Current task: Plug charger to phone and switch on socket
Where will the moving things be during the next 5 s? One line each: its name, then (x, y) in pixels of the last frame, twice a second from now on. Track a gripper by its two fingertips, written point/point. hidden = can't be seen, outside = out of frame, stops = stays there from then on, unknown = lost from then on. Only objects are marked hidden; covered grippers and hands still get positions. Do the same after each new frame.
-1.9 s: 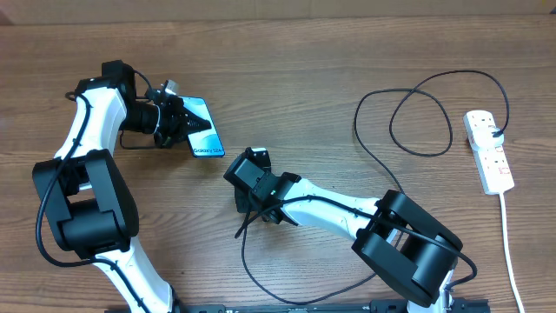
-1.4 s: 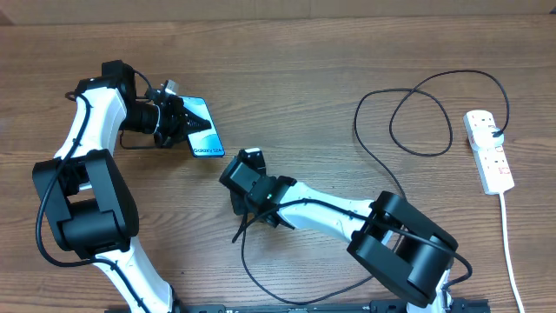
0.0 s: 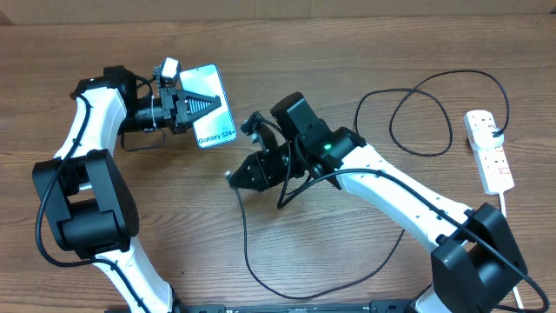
black charger cable: (372, 172) (368, 169) (368, 164) stops
robot's right gripper: (233, 183)/(233, 183) (217, 177)/(217, 177) (225, 155)/(225, 155) (225, 153)/(225, 153) (225, 152)/(225, 152) (218, 154)/(218, 154) (224, 148)/(224, 148) stops

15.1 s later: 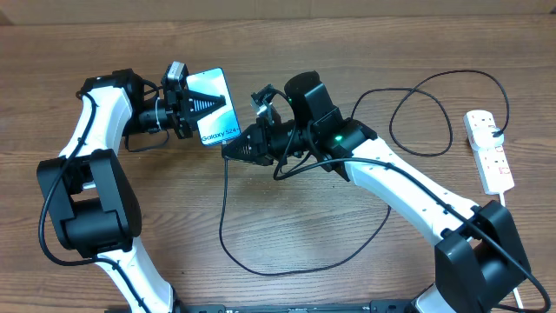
robot's left gripper: (224, 103)/(224, 103) (224, 103)/(224, 103) (228, 104)/(228, 104) (235, 107)/(235, 107) (211, 104)/(211, 104) (228, 106)/(228, 106) stops
robot's right gripper: (226, 153)/(226, 153) (223, 153)/(223, 153) (234, 145)/(234, 145) (238, 154)/(238, 154) (234, 169)/(234, 169) (224, 164)/(224, 164) (234, 156)/(234, 156) stops

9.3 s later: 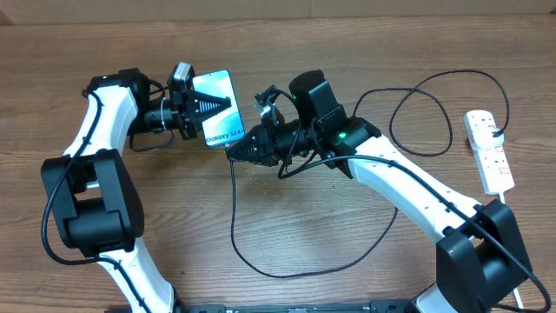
Galaxy smartphone with blue screen: (218, 108) (218, 108) (218, 108) (215, 107) (209, 109) (203, 115) (195, 127) (200, 128) (200, 128) (202, 122) (205, 116)
black charger cable: (367, 163) (367, 163) (367, 163) (369, 163) (371, 163) (372, 166) (380, 167) (381, 171) (381, 171) (379, 170) (377, 168)
robot's left gripper: (230, 104)/(229, 104) (229, 104)/(229, 104) (229, 104)/(229, 104) (225, 103)/(225, 103) (223, 103)/(223, 103) (216, 111)/(216, 111) (203, 127)/(203, 127) (208, 128)/(208, 128) (208, 128)/(208, 128) (208, 128)/(208, 128) (216, 107)/(216, 107)
robot's right gripper: (231, 155)/(231, 155) (230, 153)/(230, 153) (231, 152)/(231, 152) (233, 149)/(233, 149) (233, 145)/(233, 145) (251, 155)/(251, 155) (294, 156)/(294, 156) (286, 174)/(294, 175) (289, 176)/(293, 176) (290, 178)/(290, 178) (267, 167)/(267, 167)

